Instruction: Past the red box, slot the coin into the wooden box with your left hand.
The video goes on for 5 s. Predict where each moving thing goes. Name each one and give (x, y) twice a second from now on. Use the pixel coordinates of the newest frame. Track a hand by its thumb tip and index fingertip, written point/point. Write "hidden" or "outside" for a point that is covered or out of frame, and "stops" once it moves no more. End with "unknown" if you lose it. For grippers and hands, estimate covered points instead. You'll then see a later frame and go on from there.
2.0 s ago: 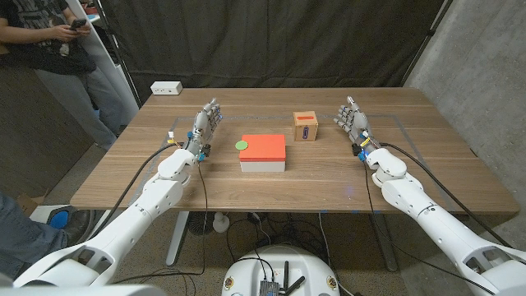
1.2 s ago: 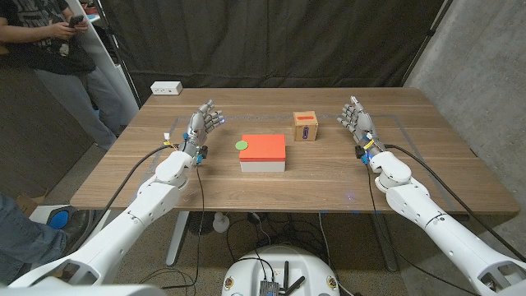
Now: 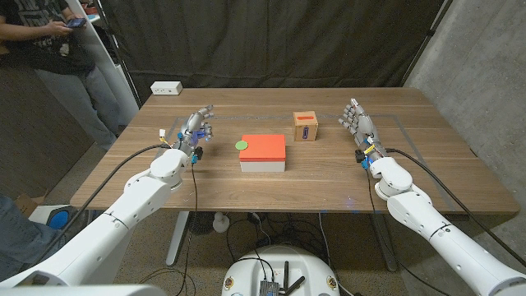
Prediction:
left robot hand: (211, 106)/(213, 114) (212, 112)/(216, 119) (213, 117)/(217, 122) (215, 123)/(220, 127) (215, 127)/(220, 132) (214, 130)/(219, 135) (215, 136)/(220, 140) (216, 140)/(221, 144) (217, 138)/(222, 145) (219, 139)/(223, 146) (222, 141)/(225, 147)

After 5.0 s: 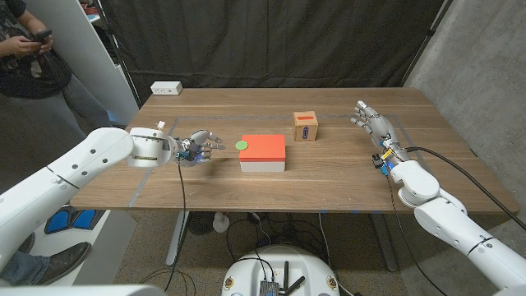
left robot hand: (222, 141)/(225, 147) (227, 141)/(230, 147) (231, 141)/(234, 147) (235, 141)/(237, 147) stops

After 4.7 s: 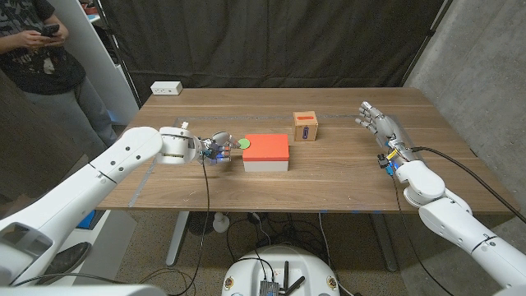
green coin: (244, 144) (241, 140) (238, 135) (236, 126) (236, 117) (240, 106) (245, 95) (252, 85) (259, 79) (266, 75) (274, 73)
left robot hand: (239, 146)/(242, 147) (236, 142)/(238, 144) (234, 137)/(235, 139) (231, 128)/(233, 130) (231, 118)/(233, 120) (234, 106)/(237, 109) (238, 95)/(241, 97) (245, 84)/(248, 87) (254, 78)/(256, 80) (261, 74)/(263, 75) (269, 71)/(270, 71)
right robot hand: (363, 103)/(360, 109) (363, 103)/(360, 109) (363, 103)/(359, 109) (363, 104)/(360, 109) (364, 105)/(361, 110) (364, 106)/(361, 111) (364, 106)/(361, 111) (366, 107)/(362, 113) (368, 109)/(364, 114) (371, 112)/(366, 117) (372, 113)/(368, 118)

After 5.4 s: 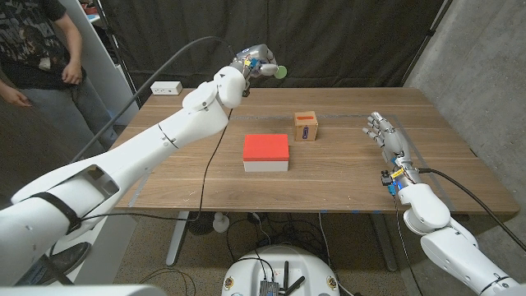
green coin: (280, 72) (287, 73) (293, 77) (300, 84) (303, 92) (304, 99) (304, 104) (304, 108) stops
left robot hand: (277, 70)/(277, 68) (285, 71)/(284, 68) (293, 75)/(291, 72) (300, 80)/(298, 77) (304, 87)/(302, 86) (305, 94)/(302, 93) (305, 99)/(302, 98) (305, 103)/(302, 101) (305, 104)/(302, 102) stops

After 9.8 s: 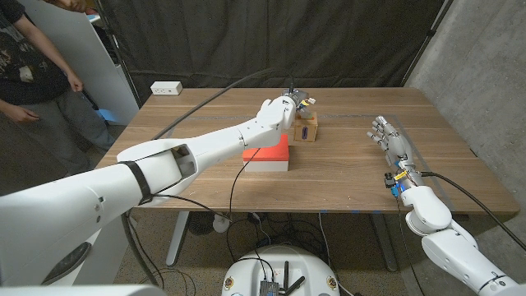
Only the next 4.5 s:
left robot hand: (309, 116)/(305, 113) (309, 116)/(305, 112) (310, 113)/(306, 109) (309, 111)/(306, 107) (309, 107)/(307, 101) (305, 100)/(304, 96) (294, 98)/(296, 96) (279, 102)/(282, 98) (268, 106)/(264, 97) (253, 111)/(248, 102)
right robot hand: (377, 118)/(373, 123) (376, 117)/(372, 122) (376, 116)/(372, 121) (376, 115)/(372, 120) (376, 115)/(372, 119) (375, 114)/(371, 118) (371, 113)/(367, 118) (366, 113)/(363, 117) (364, 114)/(360, 119) (363, 118)/(359, 123)

